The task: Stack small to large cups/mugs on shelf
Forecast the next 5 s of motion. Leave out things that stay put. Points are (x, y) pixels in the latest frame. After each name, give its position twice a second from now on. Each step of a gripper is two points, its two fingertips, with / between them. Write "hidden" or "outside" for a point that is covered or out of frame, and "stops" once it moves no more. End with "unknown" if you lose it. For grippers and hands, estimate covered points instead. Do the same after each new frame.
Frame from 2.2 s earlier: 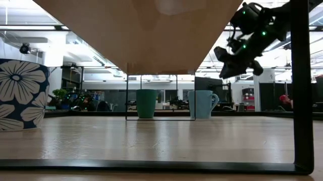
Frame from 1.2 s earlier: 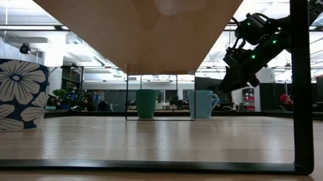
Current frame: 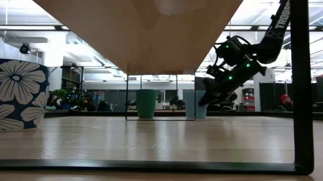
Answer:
light blue mug: (197, 105) (196, 105) (201, 92) (211, 61) (217, 38) hidden hidden hidden hidden hidden hidden
robot's right gripper: (195, 118)/(199, 119) (198, 115)/(199, 115) (203, 110)/(204, 110) (215, 65)/(216, 65) (227, 45)/(227, 46) (231, 5)/(230, 6) outside outside (212, 3)/(210, 6) (210, 15)/(208, 17) (212, 21)/(210, 24)

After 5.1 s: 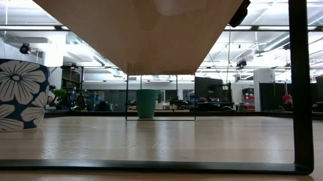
robot's left gripper: outside outside outside outside outside (55, 10)/(53, 5) (24, 18)/(18, 10) (29, 19)/(23, 12) (39, 38)/(34, 34) (40, 36)/(35, 32) (42, 36)/(37, 33)
robot's right gripper: (211, 22)/(210, 25) (209, 25)/(208, 28) (208, 27)/(206, 32) (209, 27)/(207, 33) (218, 34)/(213, 43) (243, 36)/(242, 37) (236, 17)/(240, 19) (235, 15)/(239, 17) (231, 16)/(237, 19) (228, 20)/(234, 23) (230, 32)/(236, 33)

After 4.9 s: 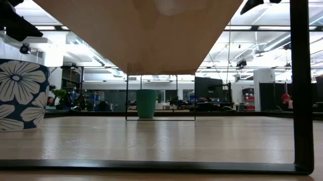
robot's left gripper: (40, 36)/(36, 32) (47, 36)/(45, 33) (47, 36)/(46, 33) stops
robot's right gripper: (230, 29)/(236, 30) (225, 38)/(230, 38) (197, 40)/(200, 41) (181, 54)/(182, 56) (178, 72)/(179, 74) (178, 73)/(179, 75) (170, 72)/(171, 74) (162, 76)/(164, 78) (157, 82)/(160, 85) (154, 86)/(158, 89) (154, 87)/(158, 90)

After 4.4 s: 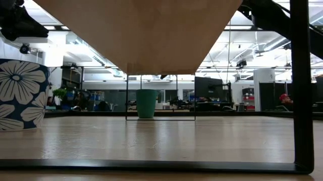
robot's right gripper: (154, 84)/(158, 88) (154, 87)/(159, 90) (153, 88)/(158, 91) (153, 94)/(158, 97) (149, 90)/(153, 93) (148, 90)/(154, 93) (150, 91)/(156, 94) (149, 91)/(156, 94) (149, 91)/(156, 95) (148, 90)/(155, 94) (146, 89)/(153, 93)

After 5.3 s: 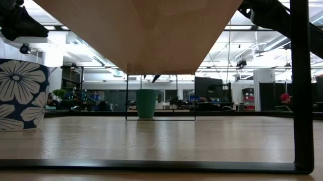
green cup: (146, 104) (146, 104) (146, 104) (144, 103) (148, 100) (172, 83) (195, 67) (214, 53) (232, 38) (252, 20) (266, 5)
robot's right gripper: (142, 87)/(149, 91) (144, 94)/(151, 97) (146, 97)/(153, 100) (147, 100)/(150, 102) (149, 102)/(149, 102) (168, 96)/(168, 96) (201, 71)/(201, 71) (232, 43)/(232, 43) (244, 44)/(244, 44) (256, 34)/(256, 34) (285, 14)/(285, 14)

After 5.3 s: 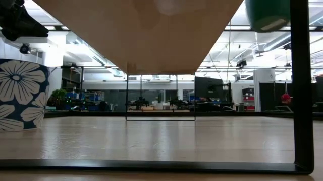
robot's right gripper: (280, 9)/(280, 9) outside outside outside outside outside outside outside outside outside outside

